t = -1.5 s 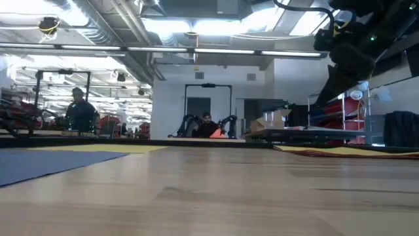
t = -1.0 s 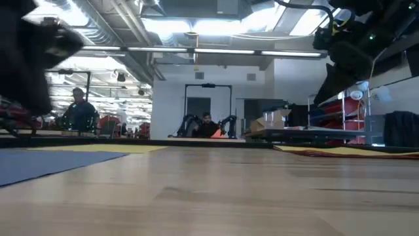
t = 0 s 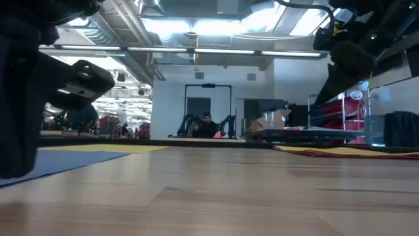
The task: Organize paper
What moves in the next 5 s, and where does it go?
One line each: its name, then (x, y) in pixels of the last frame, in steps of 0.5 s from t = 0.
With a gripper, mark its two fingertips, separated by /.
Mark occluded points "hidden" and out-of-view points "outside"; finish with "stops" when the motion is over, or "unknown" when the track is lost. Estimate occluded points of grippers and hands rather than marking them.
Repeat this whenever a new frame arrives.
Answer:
left gripper: (7, 178)/(24, 176) outside outside outside outside outside outside outside (41, 76)/(47, 72) (124, 78)/(129, 72) (189, 85)/(192, 78)
right gripper: (314, 105)/(317, 108) (314, 105)/(317, 108) (314, 105)/(317, 108) (315, 105)/(318, 108) (315, 105)/(319, 108) (316, 105)/(319, 108) (316, 105)/(319, 108) (316, 105)/(319, 108) (318, 107)/(322, 109) (319, 122)/(325, 125) (318, 137)/(323, 141)

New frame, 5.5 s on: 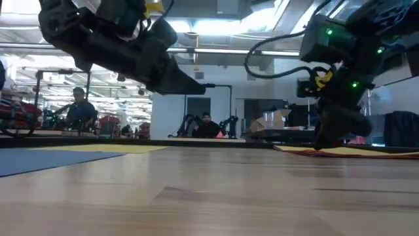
yellow paper sheet: (346, 151) (346, 151) (346, 151) (346, 151) (337, 149) (306, 142) (270, 134) (254, 130) (253, 130) (252, 130) (256, 131)
left gripper: (203, 94)/(206, 88) (203, 96)/(205, 91) (202, 97)/(204, 93) (202, 97)/(204, 93) (202, 97)/(204, 93) (209, 92)/(211, 88) (217, 85)/(220, 81) (229, 89)/(231, 84) (233, 96)/(236, 89) (240, 100)/(240, 91) (241, 107)/(241, 101)
right gripper: (314, 147)/(318, 150) (315, 149)/(318, 152) (318, 151)/(323, 155) (317, 152)/(321, 155) (307, 144)/(311, 147) (286, 126)/(290, 129) (262, 105)/(266, 108) (251, 95)/(255, 98) stops

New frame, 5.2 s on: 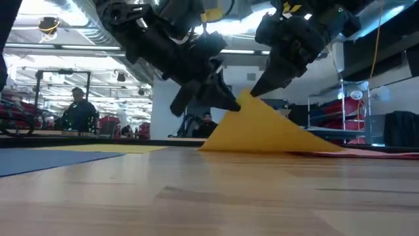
yellow paper sheet: (259, 131) (253, 151) (194, 151) (145, 148) (130, 147) (103, 144) (99, 144) (96, 145) (94, 145) (91, 146) (89, 147)
yellow paper sheet: (103, 148) (103, 148) (103, 148) (103, 148) (102, 148) (94, 148) (92, 148) stops
left gripper: (238, 111)/(240, 107) (196, 146)/(200, 144) (141, 138)/(145, 137) (94, 134)/(98, 132) (78, 135)/(82, 134) (55, 122)/(59, 121) (50, 114)/(54, 113) (45, 115)/(49, 113) (54, 120)/(59, 120) (83, 126)/(89, 127) (113, 133)/(119, 134)
right gripper: (250, 94)/(253, 97) (250, 94)/(254, 98) (253, 96)/(257, 100) (253, 98)/(257, 100) (256, 98)/(260, 102) (256, 98)/(260, 102) (256, 99)/(259, 103) (255, 100)/(259, 103) (255, 100)/(259, 103) (257, 101)/(261, 104) (259, 101)/(263, 105)

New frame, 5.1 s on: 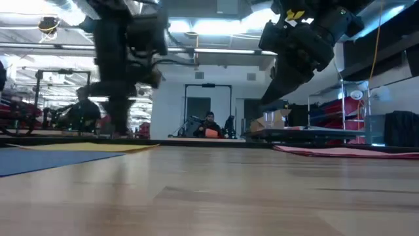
yellow paper sheet: (88, 147) (87, 147) (86, 147) (85, 147) (85, 147) (85, 147) (81, 147) stops
left gripper: (118, 134)/(125, 135) (131, 136)/(137, 137) (144, 138)/(149, 139) (154, 141)/(159, 142) (157, 147)/(160, 147) (157, 148)/(160, 148) (152, 148)/(156, 147) (149, 148)/(153, 147) (156, 134)/(159, 133) (114, 130)/(120, 129) (83, 137)/(91, 137)
right gripper: (259, 102)/(263, 105) (261, 103)/(265, 106) (262, 104)/(266, 107) (263, 105)/(267, 108) (261, 104)/(265, 108) (262, 105)/(266, 108) (263, 106)/(267, 109) (264, 107)/(268, 110) stops

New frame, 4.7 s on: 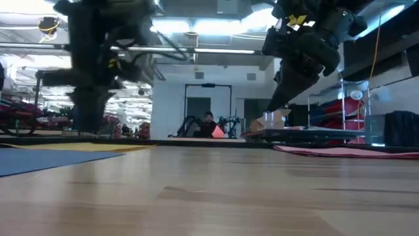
left gripper: (84, 133)/(93, 132) (83, 140)/(90, 140) (82, 147)/(88, 147) (83, 151)/(87, 151) (84, 151)/(89, 151) (81, 151)/(85, 151) (60, 150)/(64, 150) (59, 150)/(64, 150) (66, 149)/(70, 149) (78, 142)/(82, 142) (108, 142)/(113, 142)

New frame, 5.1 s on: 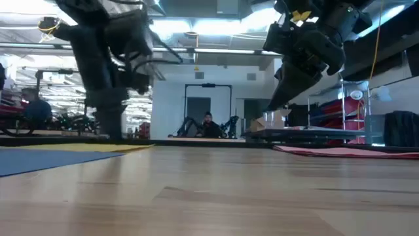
left gripper: (115, 143)/(120, 143) (101, 147)/(105, 146) (103, 149)/(107, 148) (98, 151)/(102, 151) (100, 149)/(104, 149) (111, 145)/(116, 145) (128, 145)/(132, 145) (135, 149)/(139, 149) (130, 148)/(133, 148) (142, 140)/(146, 140) (150, 140)/(154, 139)

